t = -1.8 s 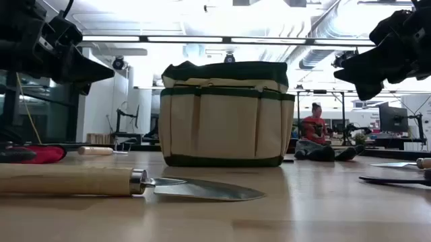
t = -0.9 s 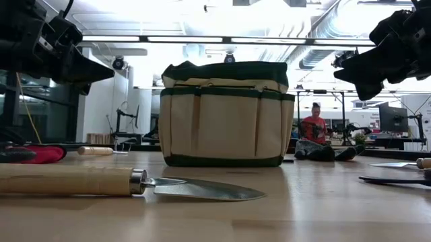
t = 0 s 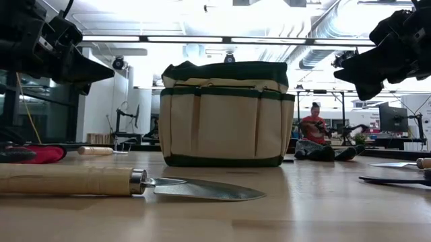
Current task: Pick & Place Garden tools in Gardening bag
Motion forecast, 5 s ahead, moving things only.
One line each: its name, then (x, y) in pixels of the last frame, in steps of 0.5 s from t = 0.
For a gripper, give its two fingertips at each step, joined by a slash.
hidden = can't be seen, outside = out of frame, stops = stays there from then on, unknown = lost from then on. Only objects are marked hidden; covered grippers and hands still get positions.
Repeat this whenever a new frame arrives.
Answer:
robot's right gripper: (341, 67)/(334, 74) (340, 60)/(334, 71) (333, 54)/(329, 67) (326, 71)/(324, 83) (320, 64)/(319, 78) (330, 42)/(327, 59) (331, 32)/(330, 50) (336, 29)/(341, 48) (408, 58)/(423, 77) outside outside

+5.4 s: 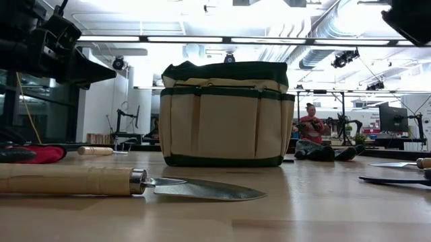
dark pruning shears: (421, 179) (421, 179) (421, 179) (421, 179) (422, 179) (423, 179) (423, 179) (420, 178) (415, 164) (399, 119) (363, 69)
robot's right gripper: outside outside outside outside outside outside outside outside outside outside (370, 90)/(370, 94)

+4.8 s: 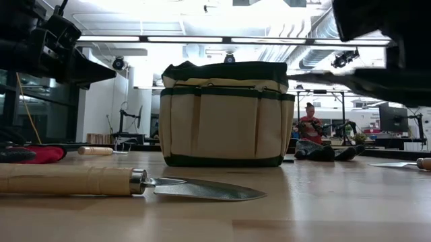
dark pruning shears: (381, 83) (327, 47) (265, 14) (230, 0) (223, 1) (215, 1) (215, 11) (218, 22) (226, 38) (229, 48) (230, 55)
robot's right gripper: (411, 103)/(410, 107) (325, 70)/(325, 75) (243, 24)/(244, 30) outside outside (225, 7)/(227, 8) (224, 25)/(227, 26) (228, 39)/(230, 40) (235, 56)/(236, 58) (242, 66)/(242, 67) (246, 74)/(246, 74)

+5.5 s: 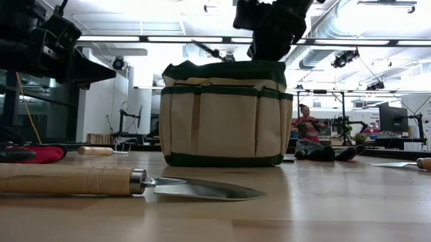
dark pruning shears: (231, 62) (228, 77) (226, 75) (228, 62) (229, 64) (229, 62) (230, 72) (231, 81) (233, 83) hidden hidden
beige and green gardening bag: (226, 114) (228, 115) (230, 115) (232, 115) (233, 115) (233, 115) (233, 116) (239, 116) (240, 116) (244, 117) (245, 117)
robot's right gripper: (245, 83)/(244, 84) (244, 99)/(243, 99) (244, 97)/(243, 97) (246, 76)/(245, 77) (245, 83)/(245, 83) (245, 83)/(244, 84) (248, 92)/(247, 92) (247, 94)/(247, 94) (253, 96)/(252, 96) (252, 104)/(250, 104) (250, 109)/(249, 109)

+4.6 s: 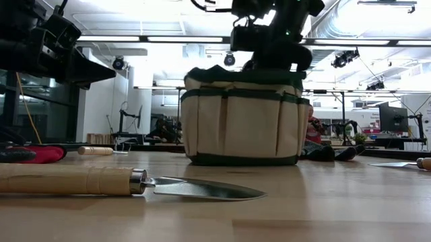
robot's right gripper: (251, 108)/(250, 108) (250, 108)/(249, 108) (250, 108)/(248, 108) (249, 108)/(249, 108) (249, 108)/(250, 109) (250, 108)/(251, 109) (248, 102)/(249, 103) (251, 70)/(253, 73) (294, 81)/(300, 84) (358, 78)/(370, 81) (412, 94)/(424, 94)

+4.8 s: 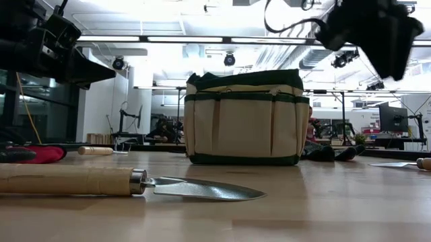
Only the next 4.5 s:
narrow wooden-handled trowel: (415, 164) (415, 164) (415, 164) (415, 164) (415, 164) (415, 164) (416, 164) (419, 164) (424, 164) (423, 163)
robot's right gripper: (389, 80)/(401, 81) (424, 111)/outside outside outside outside outside outside outside outside outside

